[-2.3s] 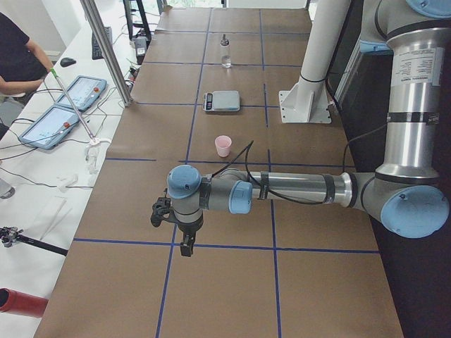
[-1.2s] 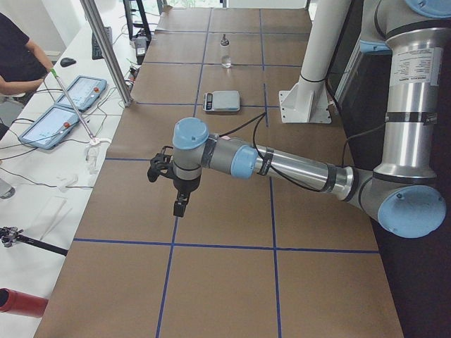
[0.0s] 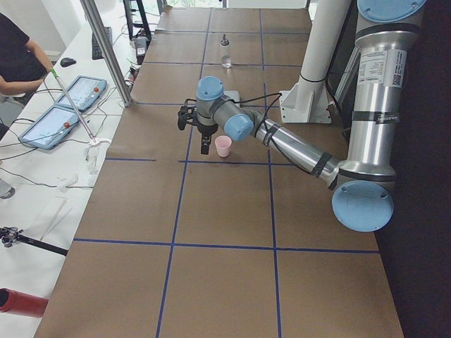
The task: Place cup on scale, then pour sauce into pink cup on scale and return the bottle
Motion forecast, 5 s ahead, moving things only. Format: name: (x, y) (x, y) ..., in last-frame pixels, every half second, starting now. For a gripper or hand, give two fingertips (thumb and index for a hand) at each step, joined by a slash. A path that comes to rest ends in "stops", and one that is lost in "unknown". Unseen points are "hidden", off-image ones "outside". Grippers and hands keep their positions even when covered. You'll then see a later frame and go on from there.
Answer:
pink cup: (223, 146) (223, 146) (223, 146) (223, 146) (223, 146) (223, 143) (223, 129) (225, 105) (223, 95) (222, 88) (223, 90)
robot's left gripper: (205, 154)/(208, 135) (221, 150)/(219, 133) (229, 155)/(226, 140) (228, 157)/(225, 143) (227, 158)/(225, 145) (225, 151)/(224, 148) (230, 139)/(229, 138) (228, 108)/(228, 108) (223, 95)/(223, 94) (227, 92)/(226, 92) (228, 94)/(228, 94)

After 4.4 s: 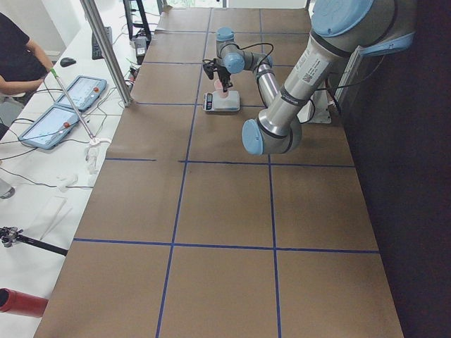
robot's left gripper: (226, 92)/(226, 92) (228, 94)/(227, 93) (228, 95)/(228, 94) (231, 94)/(226, 85) (232, 89)/(227, 78) (233, 91)/(228, 78) (232, 96)/(228, 82) (228, 99)/(226, 85) (219, 106)/(221, 93) (207, 130)/(214, 118) (190, 160)/(204, 148)
robot's right gripper: (218, 2)/outside (218, 2)/outside (218, 2)/outside (218, 2)/outside outside (234, 2)/outside (242, 17)/(244, 11) (243, 30)/(244, 24) (239, 41)/(240, 34) (237, 44)/(237, 37) (234, 45)/(234, 38)

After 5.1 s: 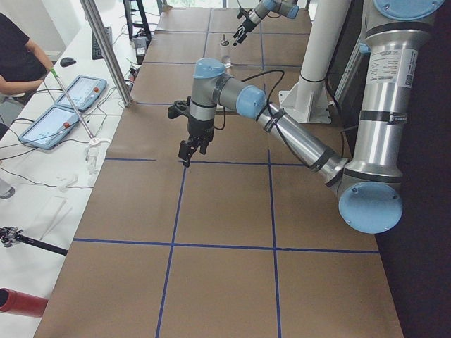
hand on the left: (44, 78)/(45, 81) (44, 78)/(45, 81) (44, 78)/(45, 81) (45, 71)/(48, 74) (48, 62)/(52, 65) (47, 63)/(52, 66) (47, 65)/(52, 68) (47, 67)/(51, 69) (46, 68)/(50, 71) (45, 69)/(49, 71) (40, 61)/(45, 64)
robot's left gripper: (187, 166)/(202, 154) (174, 189)/(192, 177) (173, 190)/(191, 178) (172, 189)/(190, 177) stops
robot's right gripper: (234, 46)/(234, 38) (232, 51)/(232, 43) (229, 54)/(230, 47) (228, 57)/(229, 49) (228, 58)/(228, 50) stops

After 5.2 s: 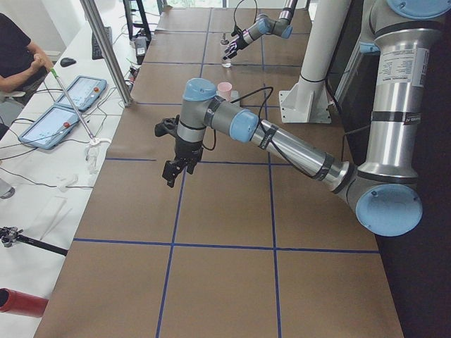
clear glass sauce bottle: (225, 53) (221, 48) (217, 44) (214, 41) (214, 44) (215, 47) (216, 50) (216, 53) (216, 55) stops
hand on the left: (37, 56)/(42, 59) (35, 52)/(40, 55) (33, 48)/(38, 51) (32, 46)/(36, 49) (32, 47)/(36, 49) (32, 48)/(37, 50) (35, 49)/(40, 51) (37, 51)/(44, 52) (39, 52)/(46, 52) (38, 51)/(47, 50) (38, 49)/(47, 48)
robot's left gripper: (171, 186)/(189, 174) (171, 185)/(189, 173) (173, 186)/(191, 174) (175, 188)/(193, 176) (183, 196)/(199, 181) (185, 193)/(204, 180) (185, 197)/(204, 184) (184, 202)/(203, 188) (184, 206)/(202, 191) stops
robot's right gripper: (224, 59)/(225, 52) (220, 55)/(220, 49) (215, 51)/(214, 43) (213, 50)/(209, 40) (215, 52)/(210, 41) (217, 53)/(211, 43) (217, 54)/(212, 45) (216, 58)/(211, 50) stops

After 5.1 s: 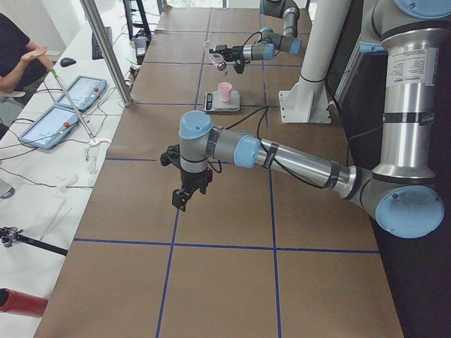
clear glass sauce bottle: (216, 57) (215, 56) (215, 55) (215, 54) (215, 56) (215, 58) (215, 57) (215, 56) (215, 53) (215, 48) (215, 45)
hand on the left: (38, 49)/(47, 48) (35, 48)/(47, 47) (33, 47)/(46, 46) (30, 46)/(45, 45) (29, 45)/(44, 44) (28, 44)/(44, 44) (30, 45)/(43, 43) stops
hand on the right: (50, 70)/(53, 72) (45, 64)/(49, 67) (40, 59)/(46, 62) (35, 54)/(42, 56) stops
robot's left gripper: (183, 209)/(202, 194) (184, 208)/(202, 193) (184, 208)/(202, 192) (183, 206)/(202, 191) (183, 206)/(202, 191) (183, 205)/(202, 190) (184, 204)/(202, 189) (183, 203)/(202, 187) (181, 199)/(200, 184) (180, 195)/(199, 181) (180, 194)/(199, 179)
robot's right gripper: (214, 58)/(210, 53) (213, 55)/(210, 51) (212, 54)/(209, 50) (212, 54)/(209, 49) (212, 56)/(209, 50) (213, 60)/(209, 53) (213, 64)/(210, 55) (215, 66)/(211, 56) (216, 58)/(212, 47) (217, 55)/(212, 45) (214, 52)/(210, 43)

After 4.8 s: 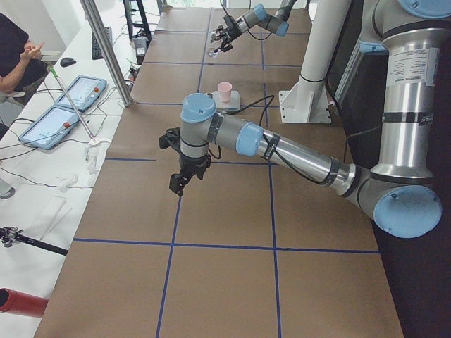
robot's right gripper: (215, 53)/(210, 43) (216, 53)/(212, 46) (218, 55)/(214, 50) stops

